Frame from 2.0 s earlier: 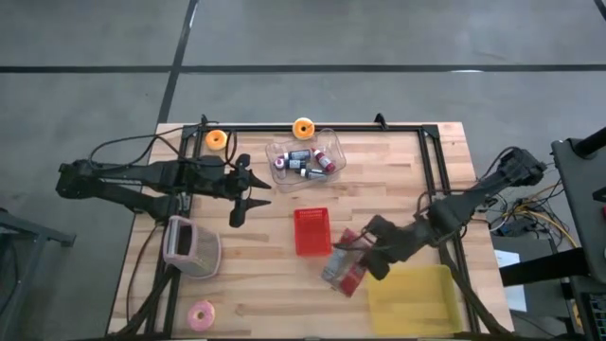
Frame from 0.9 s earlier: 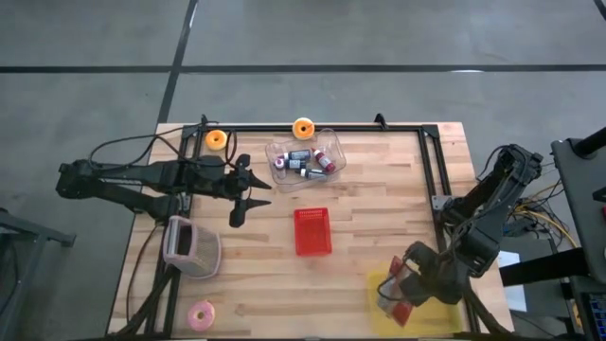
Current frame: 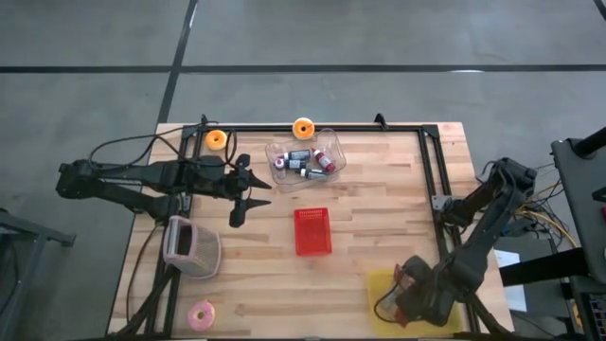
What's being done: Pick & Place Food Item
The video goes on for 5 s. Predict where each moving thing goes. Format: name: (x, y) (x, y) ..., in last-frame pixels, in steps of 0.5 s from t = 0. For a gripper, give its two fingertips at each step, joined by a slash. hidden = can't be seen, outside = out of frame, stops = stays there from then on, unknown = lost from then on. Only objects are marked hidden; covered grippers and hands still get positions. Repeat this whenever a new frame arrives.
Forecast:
robot's right gripper: (415, 297)/(416, 296) (412, 297)/(414, 296) (411, 295)/(412, 295) (411, 295)/(412, 294) (409, 296)/(415, 291) (407, 297)/(417, 288) (408, 300)/(419, 291) (418, 306)/(429, 297) (425, 319)/(435, 309) (414, 310)/(424, 299) (372, 290)/(380, 276)

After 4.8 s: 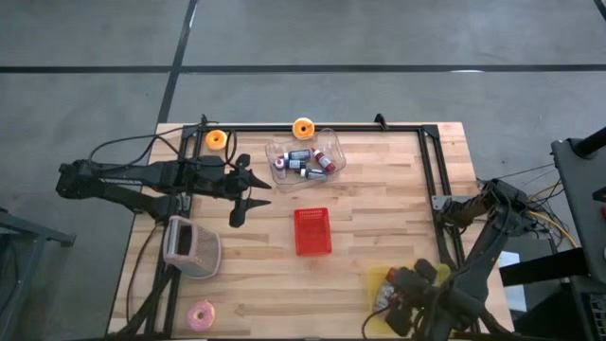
robot's right gripper: (389, 299)/(396, 286) (367, 284)/(374, 271) (349, 260)/(357, 247) (331, 249)/(337, 234) (327, 209)/(335, 196) (312, 175)/(317, 162) (305, 143)/(308, 130) (316, 112)/(319, 101) (307, 101)/(310, 91) (304, 102)/(308, 95) (305, 113)/(309, 106)

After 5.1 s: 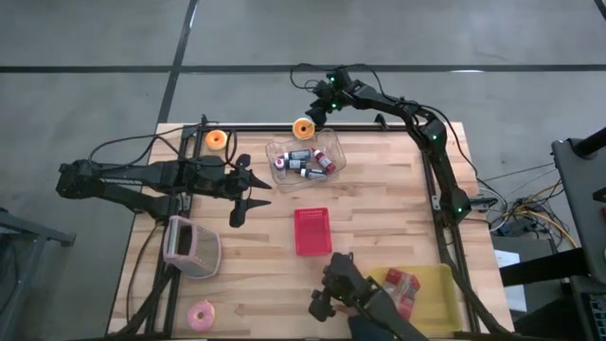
orange toy donut: (303, 128) (303, 128) (304, 129) (303, 131) (303, 130) (304, 130) (304, 127) (302, 121) (300, 114) (301, 115) (304, 134)
robot's right gripper: (305, 114)/(309, 107) (303, 119)/(308, 113) (305, 124)/(310, 117) (303, 127)/(308, 120) (306, 125)/(307, 123) (306, 124)/(306, 124) (305, 121)/(305, 121) (302, 115)/(302, 115) (302, 106)/(302, 106) (301, 105)/(301, 105) (306, 124)/(306, 124)

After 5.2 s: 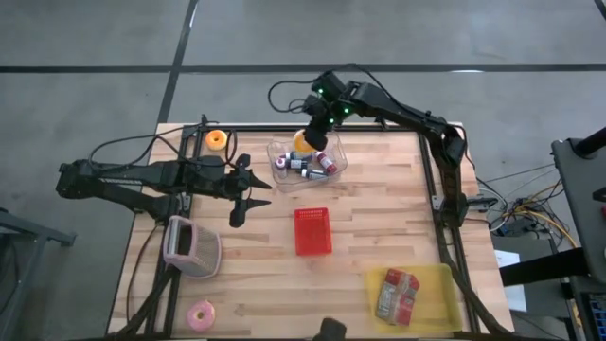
orange toy donut: (305, 141) (304, 169) (305, 190) (307, 202) (309, 214) (310, 223) (309, 223) stops
robot's right gripper: (304, 133)/(304, 133) (304, 159)/(304, 159) (304, 183)/(304, 183) (308, 206)/(308, 206) (308, 214)/(308, 214) (308, 219)/(308, 218) (306, 218)/(306, 217) (307, 219)/(307, 217) (306, 220)/(307, 217) (307, 223)/(308, 214) (302, 219)/(304, 210)

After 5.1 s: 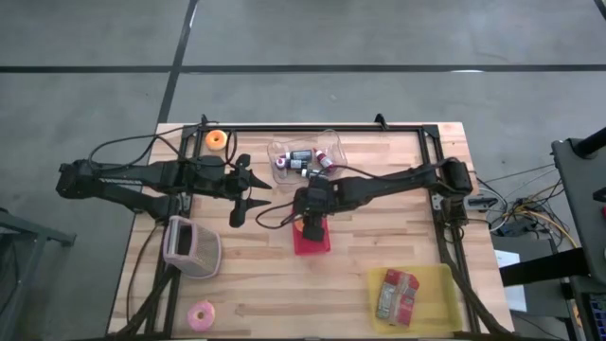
robot's left gripper: (272, 188)/(271, 202) (272, 188)/(271, 202) (272, 188)/(271, 202) (272, 188)/(271, 202) (272, 188)/(271, 202) (272, 188)/(271, 202) (272, 184)/(272, 199) (259, 156)/(266, 167) (238, 141)/(248, 147) (227, 133)/(237, 135) (226, 131)/(237, 131)
robot's right gripper: (302, 217)/(303, 208) (298, 211)/(300, 202) (295, 203)/(296, 195) (322, 185)/(323, 177) (331, 176)/(331, 169) stops

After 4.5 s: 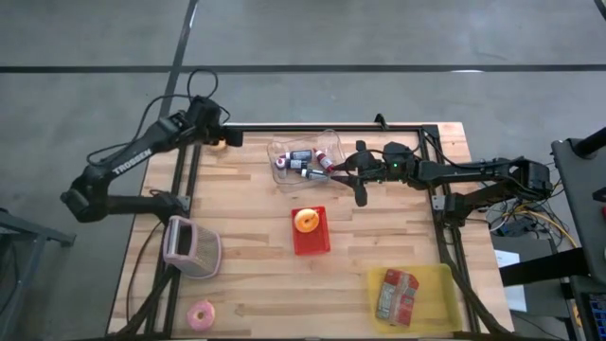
robot's left gripper: (227, 133)/(237, 134) (226, 131)/(237, 131) (224, 141)/(235, 140) (220, 140)/(230, 139) (219, 141)/(230, 139) (218, 141)/(228, 139) (221, 141)/(226, 140) (223, 141)/(226, 141) (222, 141)/(230, 140) (220, 140)/(233, 137) (219, 136)/(232, 134)

